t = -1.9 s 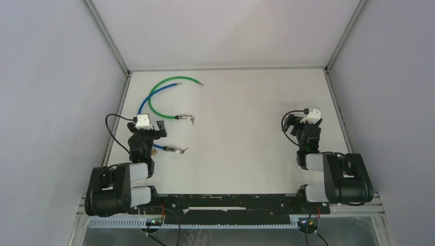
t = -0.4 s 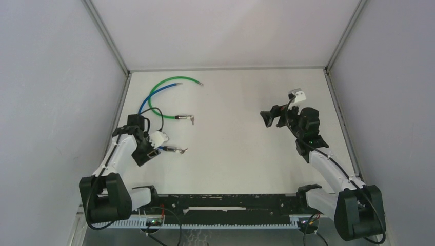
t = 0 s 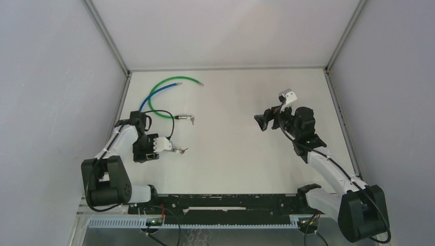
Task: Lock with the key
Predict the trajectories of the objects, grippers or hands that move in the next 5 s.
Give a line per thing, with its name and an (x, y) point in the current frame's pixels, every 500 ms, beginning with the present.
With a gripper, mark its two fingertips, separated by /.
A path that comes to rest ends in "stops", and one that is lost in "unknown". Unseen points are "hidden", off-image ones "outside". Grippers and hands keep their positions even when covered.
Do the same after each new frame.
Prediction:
brass padlock: hidden hidden hidden hidden hidden (190, 130) (191, 129) (191, 128) (191, 128) (196, 126) (201, 125)
robot's left gripper: (143, 149)/(142, 162) (150, 148)/(146, 159) (152, 148)/(147, 156) (151, 151)/(147, 157) (157, 152)/(156, 153) (181, 130)/(181, 133) (187, 125)/(188, 130) (189, 126)/(190, 130) (189, 126)/(190, 130) (187, 118)/(193, 139) (186, 119)/(192, 135)
robot's right gripper: (255, 116)/(270, 108) (254, 118)/(270, 109) (250, 122)/(265, 111) (244, 125)/(257, 113) (246, 123)/(261, 113) (206, 123)/(214, 121) (190, 125)/(194, 124) (189, 129)/(193, 128) (189, 128)/(190, 128) (200, 122)/(201, 121) (205, 123)/(206, 122)

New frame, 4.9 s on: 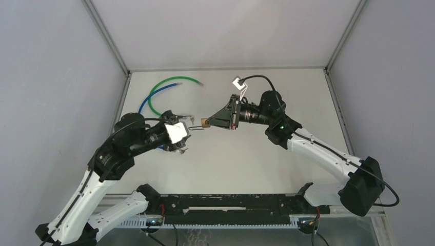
brass padlock: (201, 124) (201, 128) (199, 136) (203, 143) (203, 144) (203, 145) (202, 146) (202, 147) (208, 142) stops
small padlock keys: hidden hidden (210, 129) (212, 142) (212, 144) hidden hidden (211, 149) (219, 143) stops
robot's left gripper: (184, 118)/(191, 134) (194, 132)/(195, 132) (192, 139)/(192, 139) (195, 147)/(195, 147) (195, 148)/(195, 148) (195, 148)/(195, 148) (195, 149)/(195, 149) (195, 149)/(195, 149) (188, 141)/(192, 158) (191, 141)/(195, 154) (197, 144)/(198, 148)
robot's right gripper: (206, 122)/(207, 121) (204, 126)/(204, 125) (218, 129)/(225, 117) (210, 152)/(210, 134) (204, 152)/(204, 144) (205, 150)/(204, 145) (206, 151)/(205, 144) (205, 147)/(205, 147) (211, 142)/(211, 142) stops

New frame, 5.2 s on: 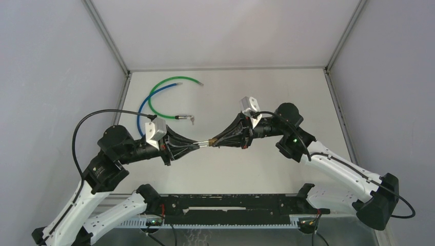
small padlock keys: (220, 144) (219, 142) hidden (225, 141) (220, 143) (220, 143) (223, 143) (228, 143) (242, 131) (275, 128) (281, 133)
robot's left gripper: (200, 144)/(200, 145) (202, 142)/(202, 142) (204, 138)/(204, 138) (207, 140)/(207, 140) (204, 142)/(204, 142) (204, 142)/(204, 142) (204, 144)/(204, 144) (199, 146)/(199, 146) stops
robot's right gripper: (212, 141)/(212, 141) (210, 141)/(210, 141) (209, 135)/(209, 135) (215, 154)/(213, 129) (223, 141)/(224, 133) (219, 147)/(219, 139) (217, 143)/(217, 143) (226, 140)/(226, 140) (242, 125)/(242, 125) (276, 124)/(276, 124) (283, 130)/(284, 131)

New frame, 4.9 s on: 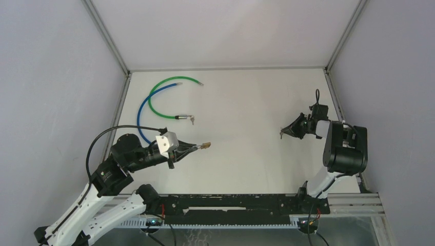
brass padlock: (203, 145) (205, 148) (207, 151) (224, 142) (241, 134) (256, 130) (268, 135) stops
robot's left gripper: (197, 146)/(197, 146) (198, 147)/(198, 147) (200, 152)/(200, 152) (201, 152)/(201, 152) (195, 134)/(204, 157) (186, 126)/(200, 146) (185, 126)/(199, 145) (181, 141)/(184, 162) (164, 138)/(163, 155) (166, 141)/(164, 153) (166, 148)/(166, 149)
robot's right gripper: (283, 131)/(283, 131) (275, 114)/(288, 120) (213, 153)/(212, 133) (208, 155)/(207, 146) (217, 134)/(217, 134) (262, 139)/(262, 139) (268, 135)/(270, 137) (266, 131)/(277, 137) (244, 126)/(259, 125) (240, 128)/(255, 125) (241, 128)/(256, 125)

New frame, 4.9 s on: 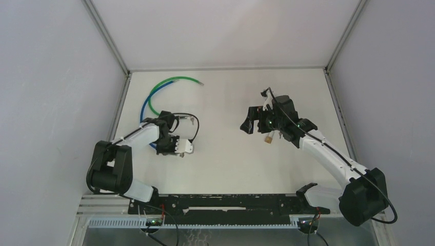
blue cable lock: (156, 120) (162, 112) (165, 116) (166, 118) (168, 120) (171, 126) (174, 132) (177, 133) (185, 137) (190, 143) (182, 147)
green cable lock: (170, 98) (170, 98) (170, 101) (171, 101) (171, 102) (172, 103) (174, 104) stops
robot's left gripper: (166, 152)/(166, 153) (167, 126)/(167, 128) (176, 128)/(177, 129) (179, 126)/(180, 127) (180, 127)/(181, 128) (162, 120)/(178, 129) (154, 132)/(168, 129) (161, 133)/(167, 132) (165, 127)/(165, 127) (171, 130)/(171, 130) (170, 126)/(170, 126)
robot's right gripper: (241, 128)/(257, 125) (213, 130)/(225, 124) (184, 121)/(190, 120) (182, 121)/(185, 121) (182, 120)/(184, 120) (196, 130)/(200, 130) (203, 141)/(206, 141) (204, 141)/(208, 141) (212, 145)/(215, 145) (217, 157)/(225, 155) (234, 145)/(243, 136)

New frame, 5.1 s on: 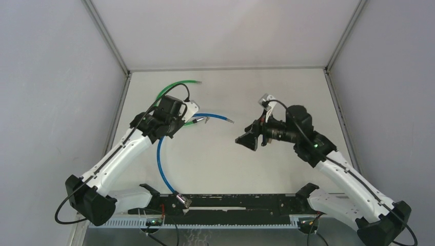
blue cable lock: (181, 148) (183, 150) (185, 152) (206, 133) (226, 115) (224, 128) (230, 130) (220, 119) stops
robot's left gripper: (171, 126)/(171, 126) (174, 125)/(174, 125) (174, 127)/(174, 127) (174, 119)/(186, 136) (172, 122)/(185, 144) (189, 139)/(194, 160) (199, 150)/(199, 172) (201, 142)/(205, 154) (202, 147)/(205, 160) (203, 151)/(205, 158) (202, 150)/(204, 156)
robot's right gripper: (236, 140)/(244, 130) (216, 124)/(222, 114) (202, 132)/(202, 132) (222, 126)/(222, 126) (243, 109)/(243, 109) (256, 105)/(256, 105) (258, 107)/(258, 107) (252, 102)/(252, 102) stops

